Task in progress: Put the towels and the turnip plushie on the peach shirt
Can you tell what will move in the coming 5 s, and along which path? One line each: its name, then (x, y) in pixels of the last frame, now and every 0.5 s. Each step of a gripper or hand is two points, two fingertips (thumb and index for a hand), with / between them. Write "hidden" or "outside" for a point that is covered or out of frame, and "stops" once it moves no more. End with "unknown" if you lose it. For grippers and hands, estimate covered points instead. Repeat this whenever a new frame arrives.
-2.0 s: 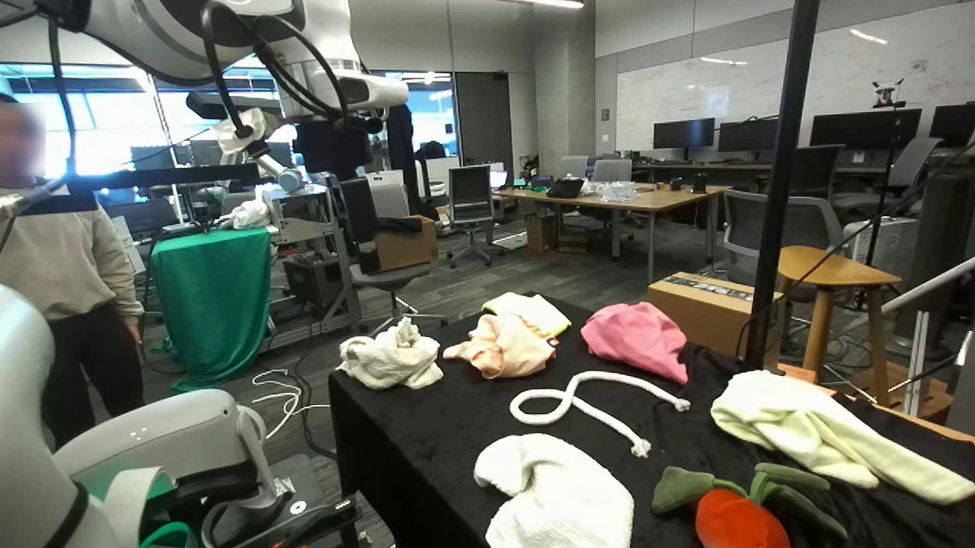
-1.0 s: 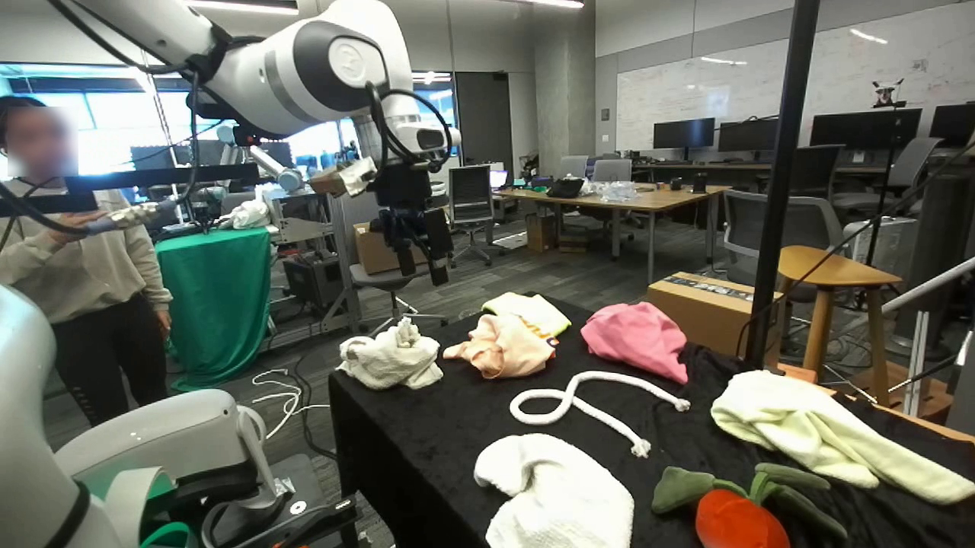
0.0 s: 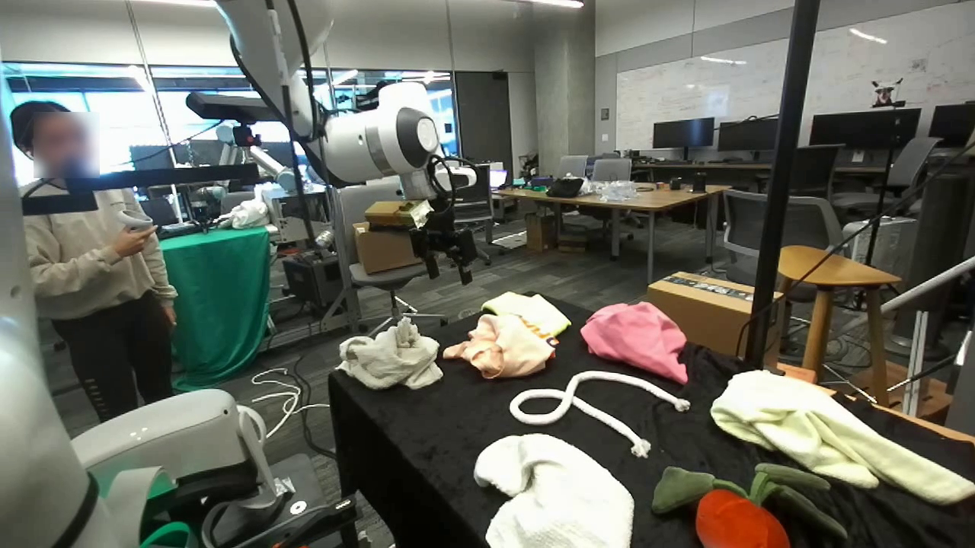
human hand on the left: (140, 228)/(155, 228) (152, 240)/(167, 237) (163, 242)/(180, 239) (170, 250)/(186, 247) (176, 260)/(192, 257) (180, 268)/(195, 265) (181, 275)/(196, 272) stops
gripper: (467, 281)/(437, 276) (473, 283)/(443, 279) (476, 279)/(448, 276) (480, 279)/(452, 275) (490, 285)/(463, 280) (497, 294)/(472, 289) (508, 305)/(483, 299) (518, 310)/(493, 303) (523, 312)/(499, 306) (521, 314)/(508, 311) (519, 316)/(516, 316)

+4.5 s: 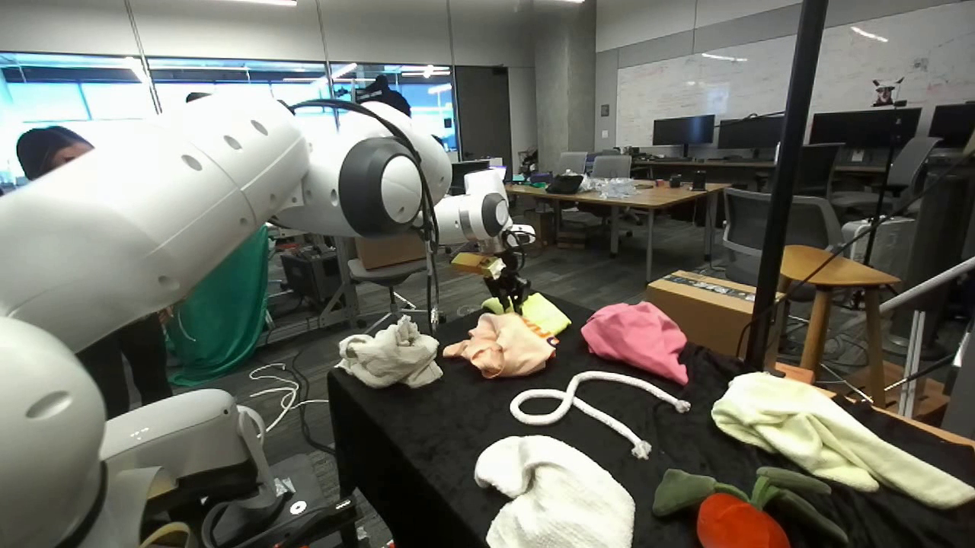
yellow towel: (527, 315) (529, 314) (526, 305) (523, 296) (523, 288) (531, 283) (541, 320) (545, 336) stops
human hand on the left: (183, 285)/(197, 282) (181, 282)/(195, 279) (146, 263)/(160, 261) (108, 243)/(123, 242) (81, 228)/(96, 228) outside outside outside outside outside outside
human hand on the right: (165, 315)/(168, 324) (165, 317)/(168, 326) (165, 319)/(169, 329) (165, 321)/(170, 332) (163, 323)/(169, 336) (156, 326)/(163, 339) (156, 331)/(164, 345) (154, 333)/(162, 347) (150, 333)/(157, 346) stops
gripper: (520, 314)/(509, 311) (519, 316)/(517, 316) (531, 297)/(528, 296) (544, 266)/(541, 265) (543, 242)/(540, 241) (542, 220)/(539, 220) (541, 205)/(539, 204) (541, 244)/(539, 241) (526, 335)/(526, 315) (515, 439)/(518, 402) (517, 502)/(519, 458)

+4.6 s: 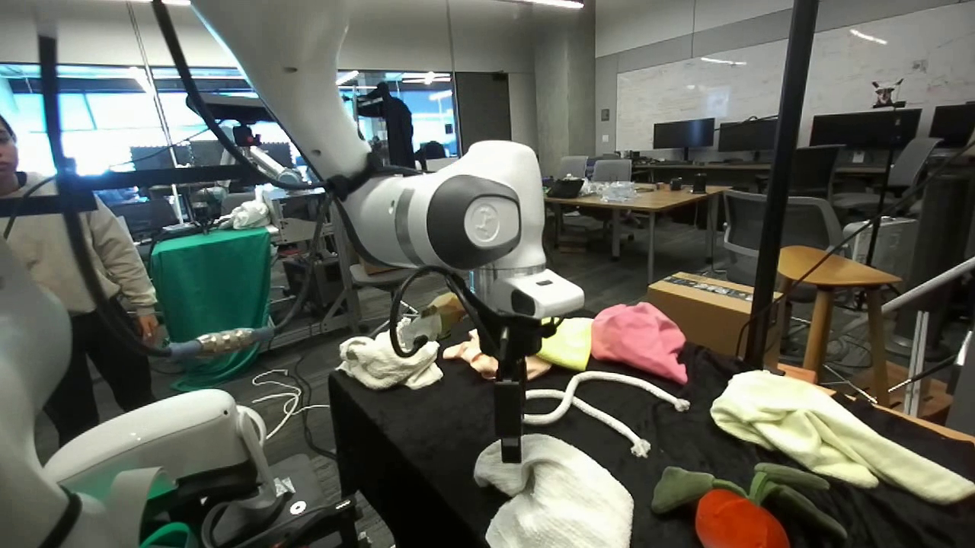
white towel: (558, 496) (565, 498) (572, 500) (581, 500) (588, 491) (589, 448) (589, 385) (588, 322) (589, 336) (591, 369) (591, 371)
human hand on the left: outside outside outside outside outside outside outside (134, 248)/(152, 247) (128, 248)/(147, 247) (121, 248)/(141, 247) (90, 257)/(115, 261)
gripper: (514, 456)/(517, 417) (521, 508)/(523, 463) (541, 513)/(542, 472) (555, 490)/(555, 477) (564, 474)/(564, 469) (574, 403)/(573, 400) (572, 319)/(570, 317) (570, 292)/(568, 291) (571, 284)/(569, 283) (569, 293)/(560, 291) (578, 295)/(553, 291)

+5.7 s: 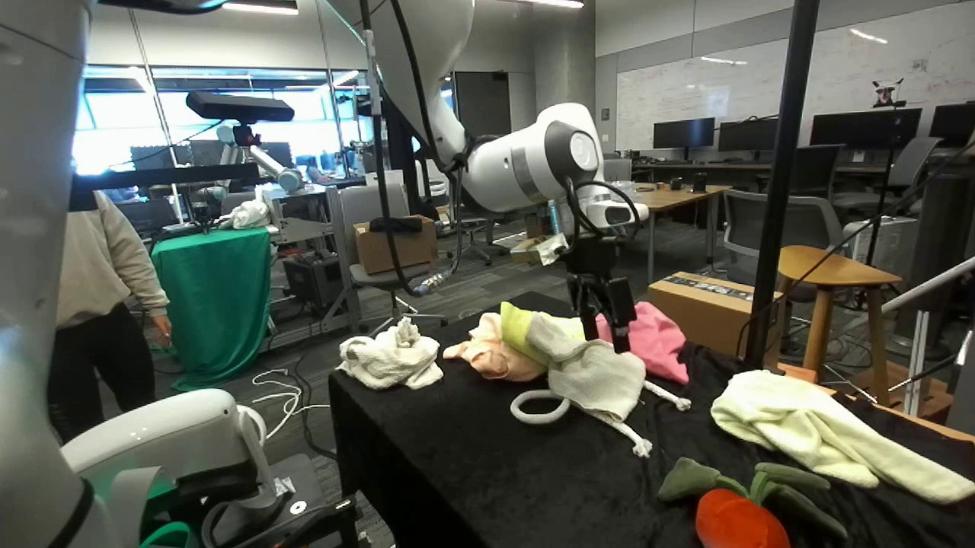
red turnip plushie with green leaves: (743, 511) (743, 511) (743, 511) (748, 513) (761, 517) (772, 519) (769, 517) (768, 513) (749, 456) (666, 364) (591, 332)
human hand on the left: (30, 274)/(49, 279) outside outside outside outside outside outside outside outside (64, 263)/(85, 265) (75, 269)/(104, 274)
gripper: (624, 351)/(595, 340) (670, 426)/(642, 398) (703, 484)/(678, 440) (705, 536)/(687, 481) outside/(720, 498) outside/(729, 500) outside/(732, 530) (737, 542)/(734, 531) (718, 476)/(713, 468) (644, 383)/(639, 379) (575, 349)/(569, 346)

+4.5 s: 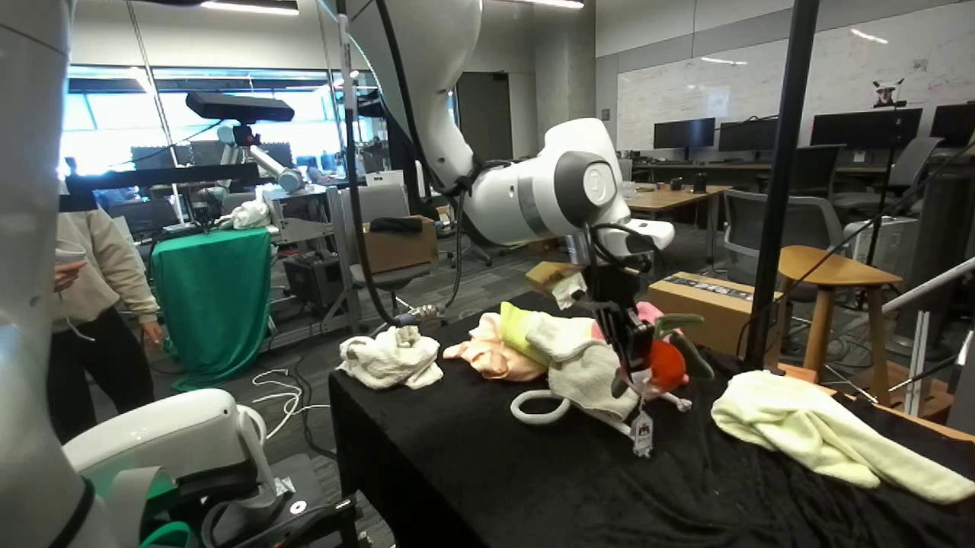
red turnip plushie with green leaves: (660, 358) (588, 332) (539, 339) (541, 351) (545, 356) stops
human hand on the left: (64, 263)/(85, 265) (75, 270)/(104, 274) (87, 276)/(114, 279) (90, 278)/(119, 281) (76, 266)/(105, 269) (69, 264)/(97, 265) (102, 263)/(130, 264) (109, 287)/(139, 287) (102, 324)/(133, 325) (106, 355)/(139, 352) (107, 368)/(139, 367)
human hand on the right: (148, 338)/(157, 350) (148, 338)/(155, 350) (146, 338)/(155, 350) (146, 338)/(155, 350) (145, 339)/(154, 353) (143, 344)/(151, 357) (181, 341)/(189, 355) (188, 342)/(197, 356) (174, 345)/(184, 360) (161, 349)/(171, 363) (153, 351)/(163, 364)
gripper: (639, 379)/(633, 375) (570, 348)/(565, 345) (526, 352)/(521, 350) (525, 365)/(515, 359) (545, 366)/(518, 352) (582, 354)/(549, 341) (641, 339)/(604, 325) (708, 294)/(667, 283) (766, 318)/(718, 300) (823, 384)/(762, 356) (818, 406)/(754, 379)

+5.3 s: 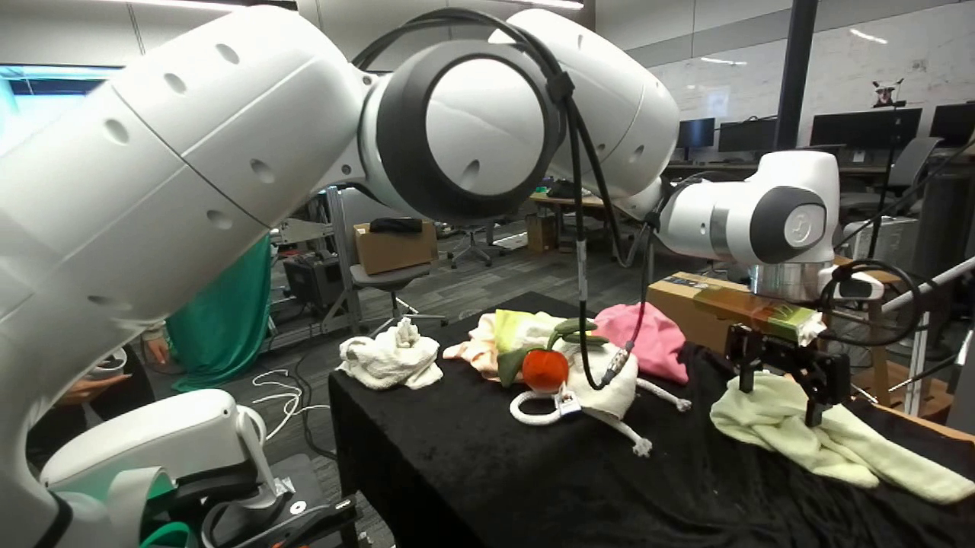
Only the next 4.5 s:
pale green towel: (826, 435) (826, 438) (822, 434) (818, 428) (813, 399) (800, 343) (748, 313) (678, 299) (608, 285) (598, 297)
human hand on the left: (101, 376)/(133, 376) (96, 370)/(127, 369) outside outside outside outside outside outside (110, 204)/(137, 210) (119, 203)/(146, 209)
human hand on the right: (151, 352)/(160, 365) (154, 352)/(164, 365) (157, 352)/(169, 365) (161, 352)/(173, 365) (164, 355)/(176, 368) (162, 357)/(174, 371) (168, 355)/(179, 370) (179, 352)/(188, 368) (189, 349)/(198, 365) (198, 346)/(207, 363)
gripper: (814, 425)/(750, 395) (819, 440)/(756, 410) (792, 425)/(765, 412) (780, 407)/(775, 405) (796, 363)/(790, 361) (792, 282)/(788, 281) (732, 228)/(727, 228) (654, 211)/(650, 211) (594, 218)/(590, 219) (577, 220)/(572, 221)

